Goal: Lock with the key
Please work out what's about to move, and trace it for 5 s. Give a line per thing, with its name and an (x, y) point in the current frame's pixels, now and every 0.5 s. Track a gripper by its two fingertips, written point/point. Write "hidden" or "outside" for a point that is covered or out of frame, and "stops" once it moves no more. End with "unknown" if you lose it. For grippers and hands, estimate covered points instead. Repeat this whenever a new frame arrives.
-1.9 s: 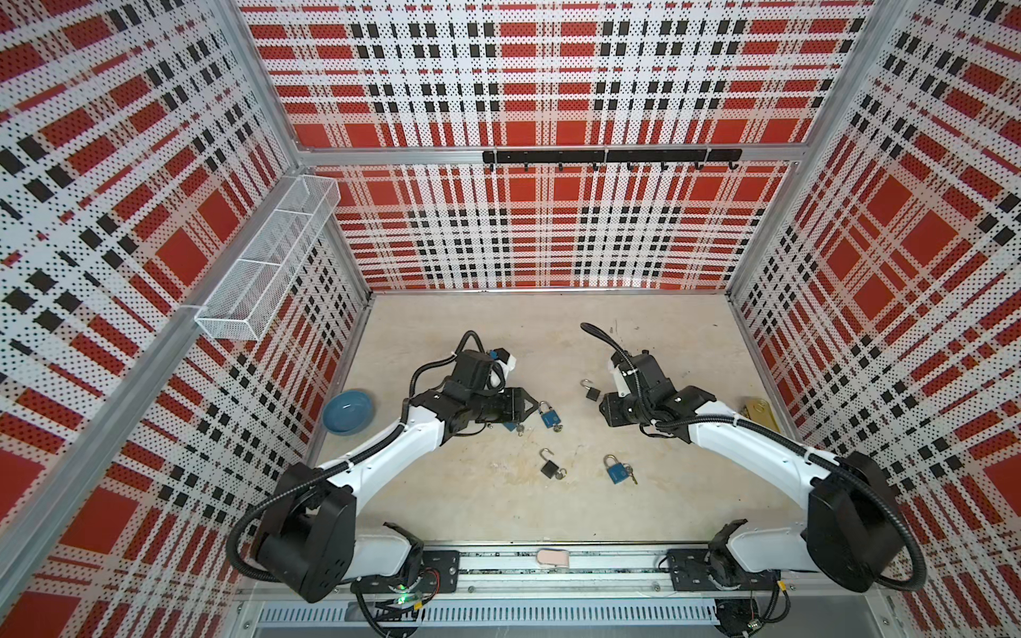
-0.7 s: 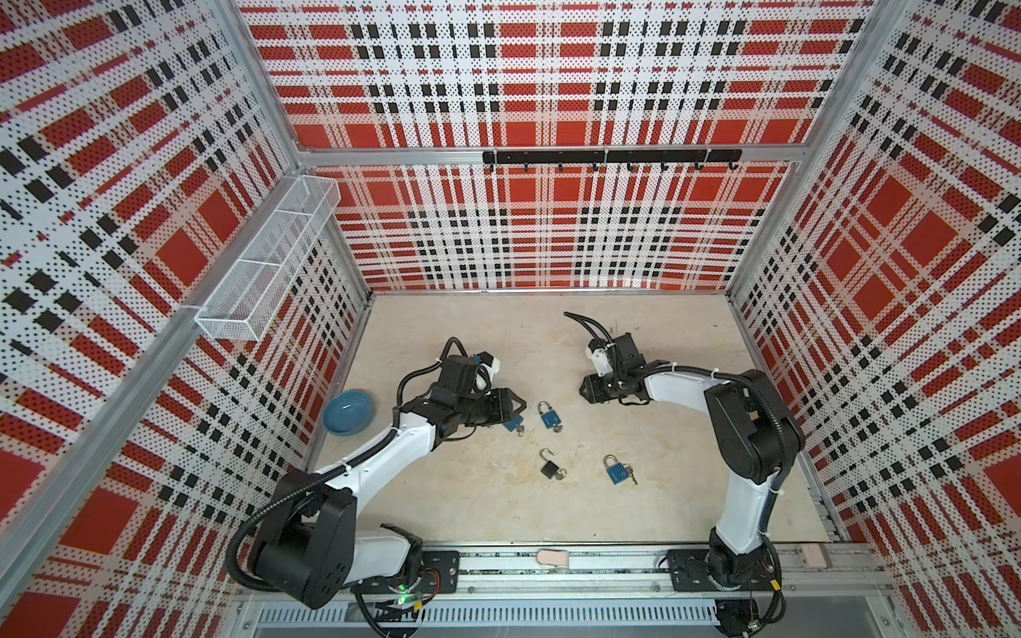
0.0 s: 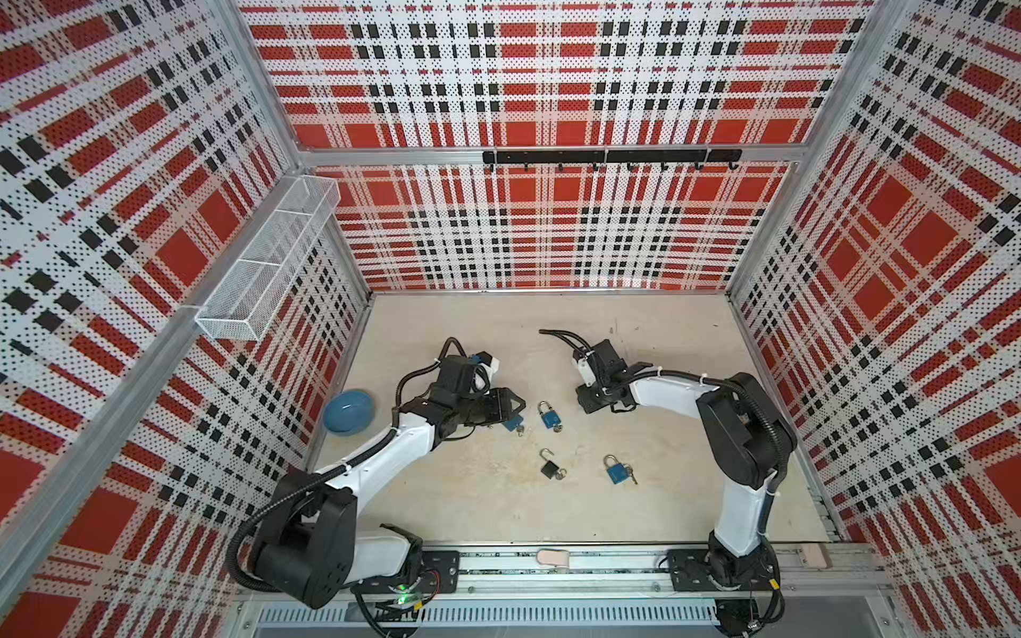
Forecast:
robot's left gripper: (509, 407)/(524, 404) (508, 407)/(522, 404) (507, 407)/(521, 404) (507, 405)/(520, 403) (507, 399)/(521, 397) (536, 381)/(550, 380) (557, 386)/(570, 384) (567, 383)/(578, 381) (575, 389)/(584, 388) stops

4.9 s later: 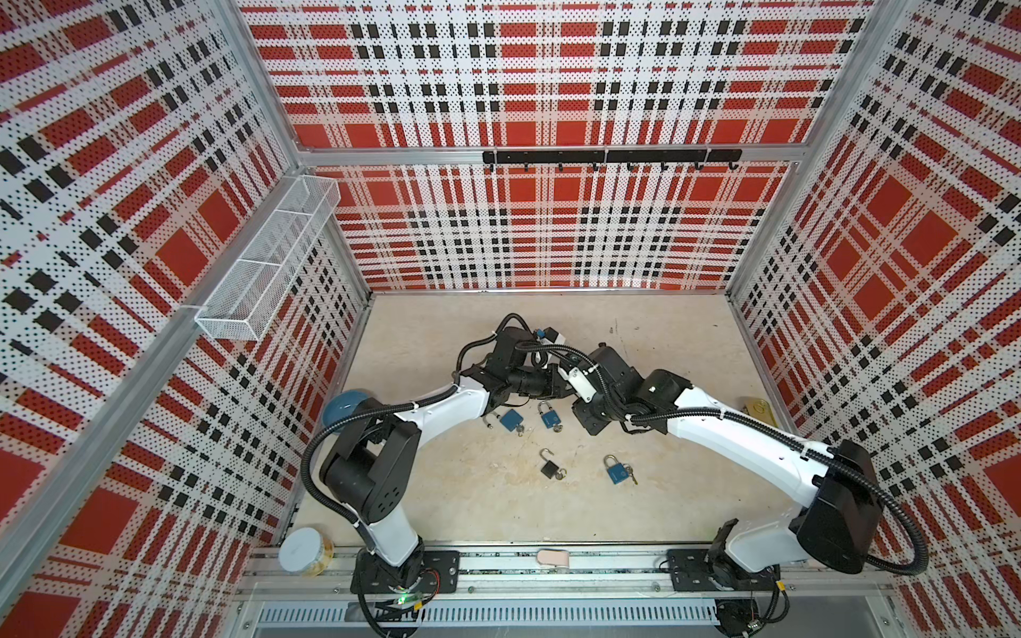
robot's left gripper: (579, 387)/(586, 386) (581, 388)/(586, 387) (583, 388)/(585, 388) (585, 386)/(586, 386) (572, 365)/(573, 365) (561, 349)/(562, 348) stops
robot's right gripper: (576, 412)/(585, 404) (577, 411)/(586, 403) (578, 411)/(587, 404) (576, 412)/(589, 401) (586, 397)/(603, 385) (584, 380)/(595, 369) (569, 374)/(576, 366) (566, 372)/(570, 365) stops

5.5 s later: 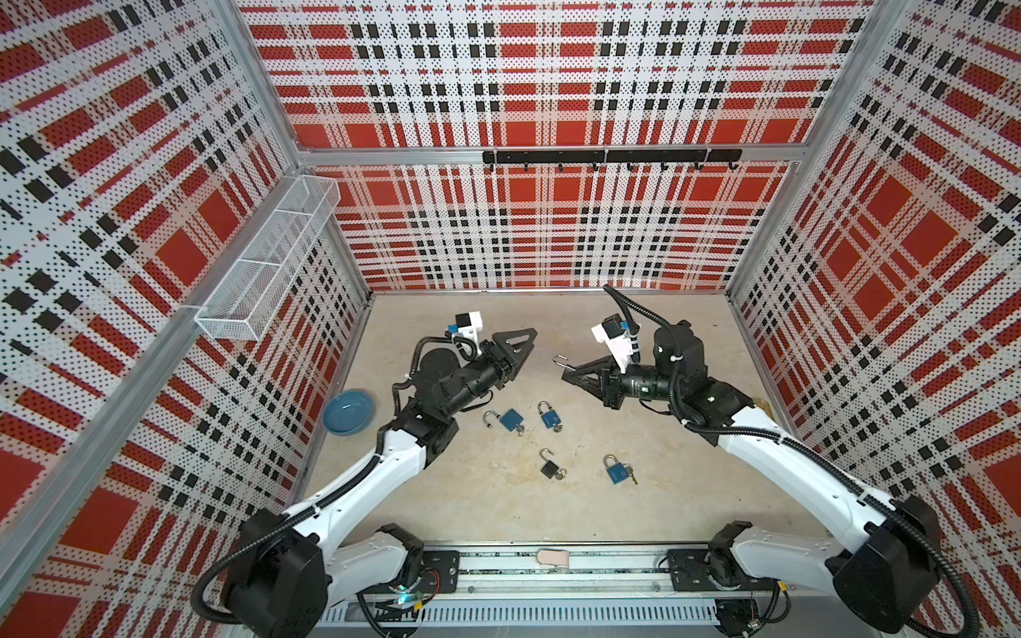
robot's left gripper: (533, 343)/(536, 333) (549, 355)/(557, 352) (565, 365)/(571, 365) (562, 367)/(567, 367) (553, 366)/(559, 367) (555, 369)/(559, 370) (554, 374)/(558, 375) (545, 373)/(550, 374) (552, 381)/(557, 382) stops

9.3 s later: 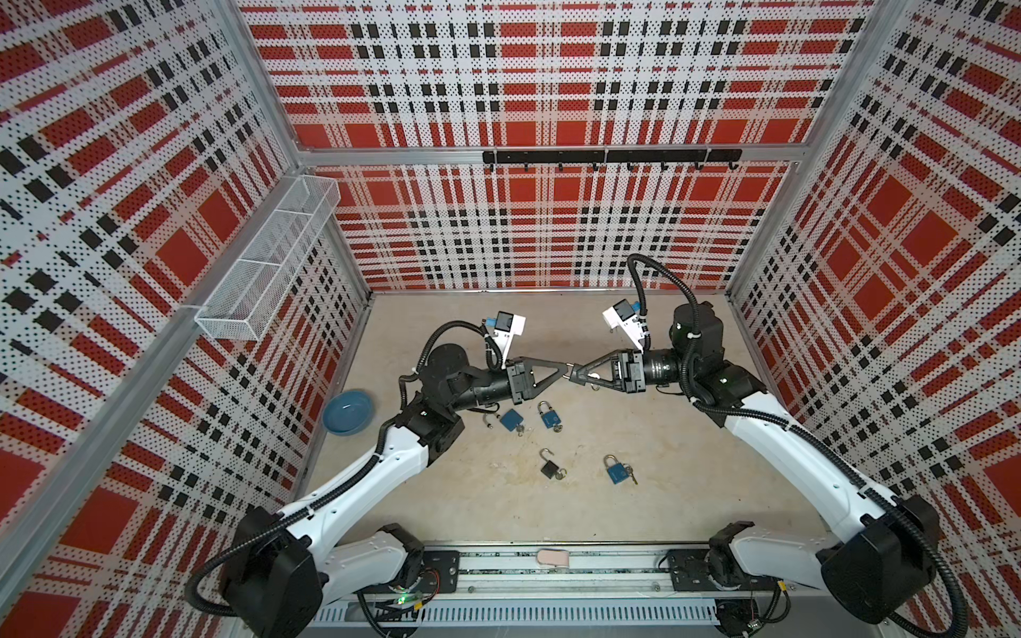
small black padlock: (574, 373) (566, 374) (559, 375) (555, 375) (557, 376) (558, 376) (557, 376) (551, 372) (546, 370) (574, 400) (595, 413)
small silver key: (592, 383) (583, 383) (575, 382) (573, 382) (573, 383) (573, 383) (573, 383) (574, 383) (578, 382) (624, 374) (636, 379)
robot's left gripper: (568, 370)/(568, 371) (559, 372)/(560, 372) (543, 367)/(543, 367) (542, 369)/(542, 369) (545, 371)/(545, 371) (545, 370)/(546, 370) (547, 369)/(547, 370) (547, 369)/(548, 369) (533, 363)/(534, 363) (562, 392)/(562, 392) (604, 396)/(605, 396)
robot's right gripper: (576, 377)/(576, 376) (571, 380)/(571, 379) (575, 387)/(575, 383) (577, 382)/(576, 378) (574, 379)/(574, 377) (574, 379)/(574, 378) (573, 380)/(573, 380) (574, 379)/(574, 379) (582, 382)/(582, 382) (624, 368)/(624, 368) (641, 374)/(641, 374)

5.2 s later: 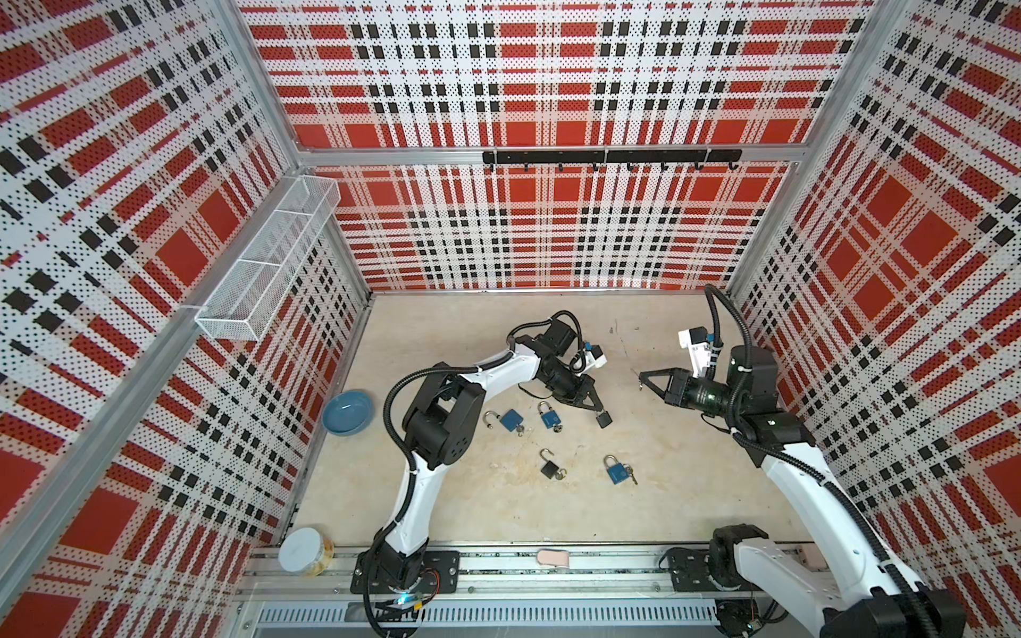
small silver key: (640, 381) (636, 388) (634, 390) (628, 393) (617, 402) (608, 404) stops
robot's left gripper: (601, 407)/(601, 407) (599, 406)/(600, 406) (595, 398)/(595, 399) (586, 393)/(597, 395) (563, 347)/(575, 347) (550, 352)/(564, 352) (548, 352)/(562, 352) (549, 352)/(562, 351) (547, 356)/(560, 355) (497, 375)/(512, 373) (459, 387)/(474, 381)
robot's right gripper: (641, 375)/(641, 375) (638, 382)/(638, 382) (636, 384)/(636, 384) (633, 388)/(633, 388) (618, 400)/(618, 400) (607, 401)/(607, 401) (604, 394)/(604, 394) (600, 397)/(604, 397) (604, 390)/(611, 391) (572, 406)/(580, 404) (544, 455)/(555, 445)

